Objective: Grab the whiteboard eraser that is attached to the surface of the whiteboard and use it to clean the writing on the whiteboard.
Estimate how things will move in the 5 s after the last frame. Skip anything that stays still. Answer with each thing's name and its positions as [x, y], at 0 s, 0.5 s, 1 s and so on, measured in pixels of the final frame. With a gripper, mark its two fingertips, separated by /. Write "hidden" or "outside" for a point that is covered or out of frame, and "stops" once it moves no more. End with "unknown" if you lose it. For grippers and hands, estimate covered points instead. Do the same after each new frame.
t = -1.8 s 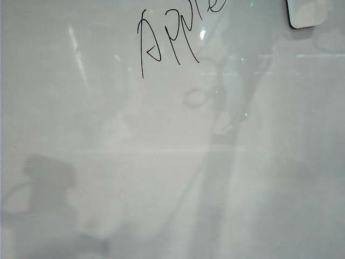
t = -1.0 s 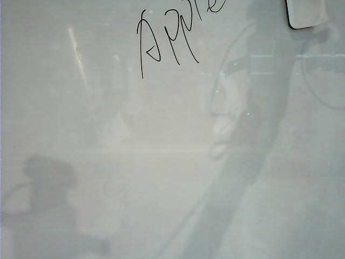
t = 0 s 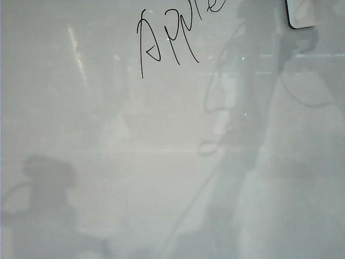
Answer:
white whiteboard eraser: [306, 12] [306, 12] [306, 12] [305, 12] [301, 12] [274, 11] [258, 13] [231, 14] [207, 15] [191, 14] [203, 14]
robot's right gripper: outside outside outside outside outside outside outside [208, 1]/outside [193, 0]/outside outside [183, 0]/outside

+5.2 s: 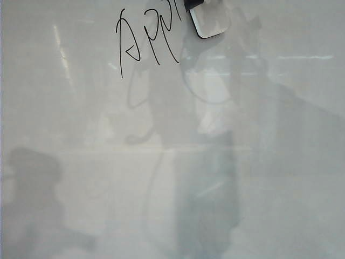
white whiteboard eraser: [208, 15] [188, 16] [178, 16] [181, 15] [190, 13] [201, 11] [203, 10] [194, 11] [168, 16] [149, 22] [148, 24]
robot's right gripper: [187, 2]/outside [182, 5]/outside [156, 6]/outside [165, 11]/[191, 2] [177, 15]/outside [185, 8]/outside outside [163, 4]/outside [143, 15]/outside [136, 22]/[159, 6] [123, 35]/[146, 17]

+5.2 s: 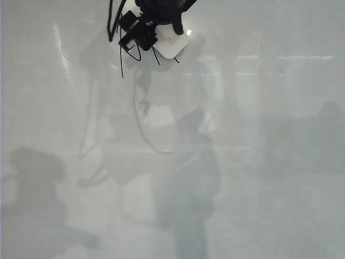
white whiteboard eraser: [155, 23] [182, 9] [188, 6] [184, 8] [180, 9] [176, 10] [166, 13] [152, 16] [150, 17] [137, 34] [131, 50]
robot's right gripper: [142, 33]/[162, 12] [156, 8]/outside [167, 4]/outside [162, 5]/outside [161, 10]/outside [158, 11]/outside [150, 12]/outside [139, 26]/[160, 9] [137, 32]/[158, 13] [129, 37]/[150, 18] [116, 68]/[135, 48]

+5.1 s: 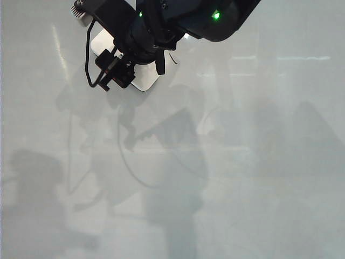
white whiteboard eraser: [130, 54] [142, 19] [138, 31] [127, 59] [141, 32] [138, 29] [129, 37] [127, 39] [129, 30] [136, 14] [136, 20]
robot's right gripper: [116, 67]/[135, 47] [131, 30]/[148, 7] [116, 49]/[134, 28] [112, 77]/[129, 55] [130, 36]/[148, 14] [121, 39]/[140, 16] [114, 51]/[131, 28] [122, 54]/[136, 29] [128, 49]/[138, 23] [136, 27]/outside [130, 37]/[143, 11]

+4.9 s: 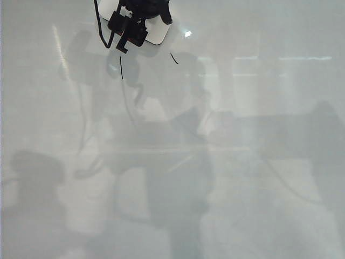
white whiteboard eraser: [136, 15] [137, 36] [137, 56] [146, 44] [159, 37] [173, 40] [162, 63] [151, 79] [127, 62] [118, 84] [124, 57]
robot's right gripper: [133, 34]/[145, 8] [126, 88]/[137, 62] [129, 87]/[138, 61] [148, 50]/[157, 24] [165, 40]/[173, 13] [173, 58]/[184, 33] [160, 65]/[173, 41] [142, 95]/[154, 70] [118, 64]/[130, 38] [111, 104]/[122, 79] [121, 60]/[131, 33]

